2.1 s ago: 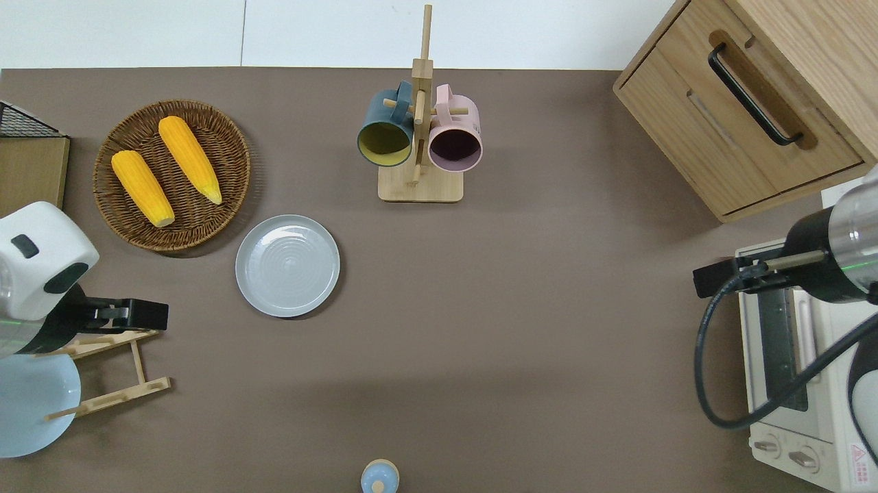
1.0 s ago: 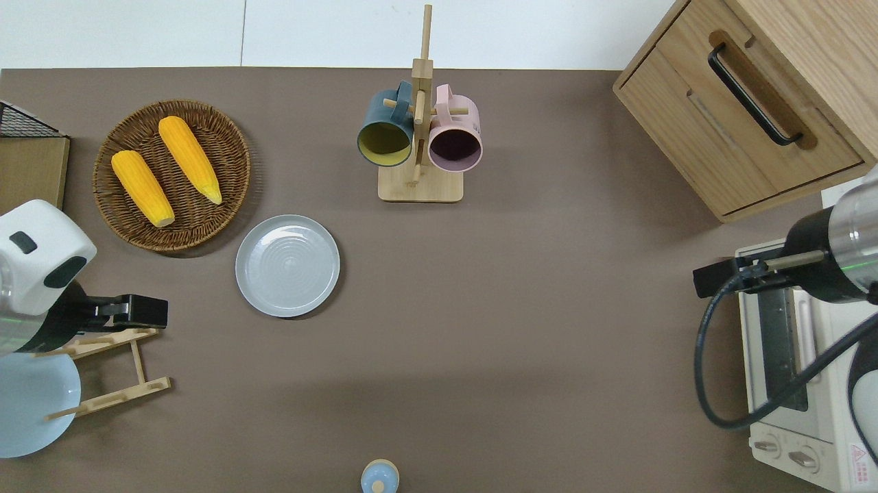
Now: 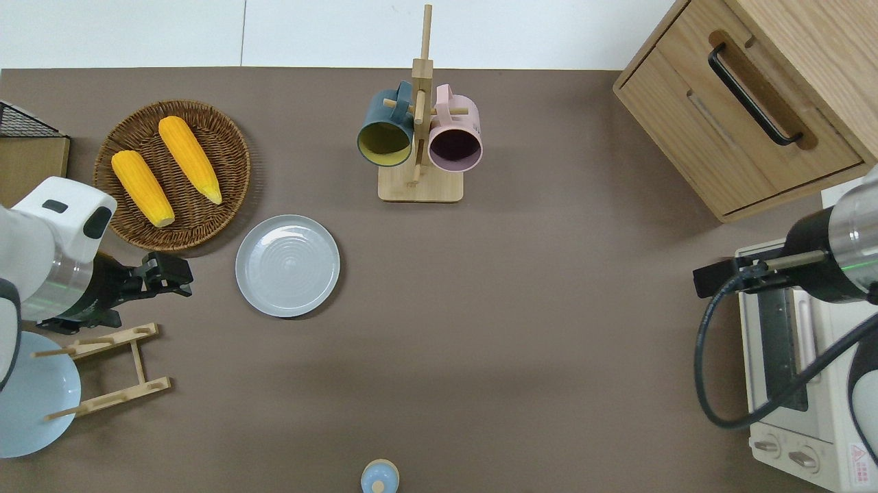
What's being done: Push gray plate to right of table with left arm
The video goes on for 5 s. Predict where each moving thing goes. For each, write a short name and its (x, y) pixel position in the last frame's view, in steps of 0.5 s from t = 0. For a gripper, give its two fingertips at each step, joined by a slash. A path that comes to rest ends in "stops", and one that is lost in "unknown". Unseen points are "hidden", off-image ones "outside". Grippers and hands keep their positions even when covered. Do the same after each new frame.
gray plate: (288, 266) (288, 266) (288, 266) (288, 266) (288, 266) (288, 266) (288, 266) (293, 266) (303, 266) (313, 267) (337, 271)
robot's left gripper: (185, 293)/(120, 321) (210, 267)/(156, 304) (234, 272)/(187, 308) (254, 278)/(212, 311) (262, 282)/(224, 314) (273, 284)/(236, 315) (266, 290)/(246, 306) (259, 294)/(254, 298) (258, 294)/(256, 296) (277, 297)/(275, 298) (298, 300)/(296, 302)

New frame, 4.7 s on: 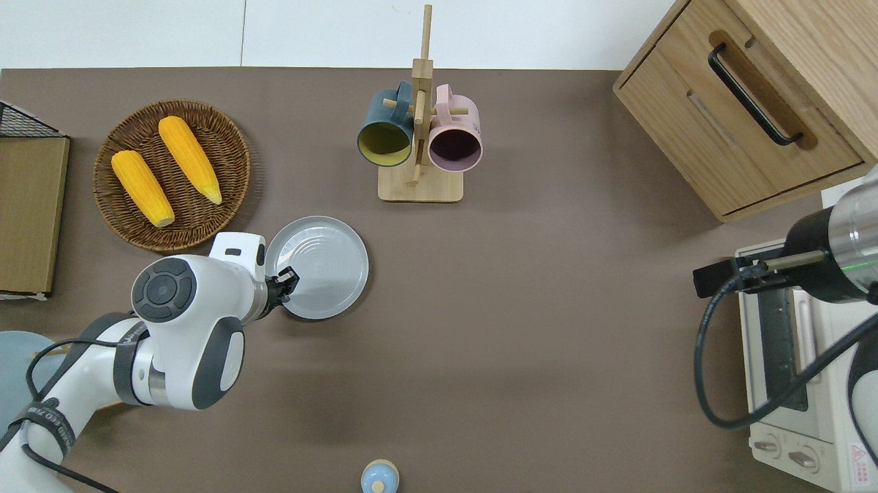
gray plate: (317, 267) (347, 273) (382, 282) (423, 286) (460, 281) (505, 282) (541, 291) (572, 300) (583, 304) stops
robot's left gripper: (285, 298)/(283, 300) (310, 303)/(308, 305) (348, 314)/(346, 315) (390, 318)/(388, 319) (431, 314)/(429, 315) (475, 317)/(474, 319) (511, 324)/(509, 326) (543, 333)/(541, 335) (549, 335)/(547, 336) (548, 330)/(537, 339) (549, 301)/(514, 333)

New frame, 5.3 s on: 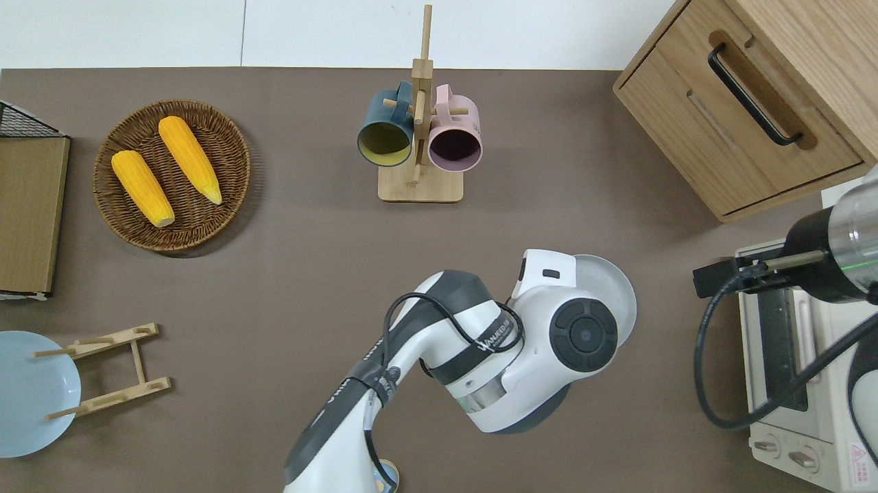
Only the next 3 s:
robot's left gripper: (533, 295)/(493, 326) (459, 288)/(404, 308) (369, 287)/(301, 300) (234, 278)/(155, 283) (109, 305)/(28, 305) (104, 334)/(28, 330) (141, 348)/(66, 343)

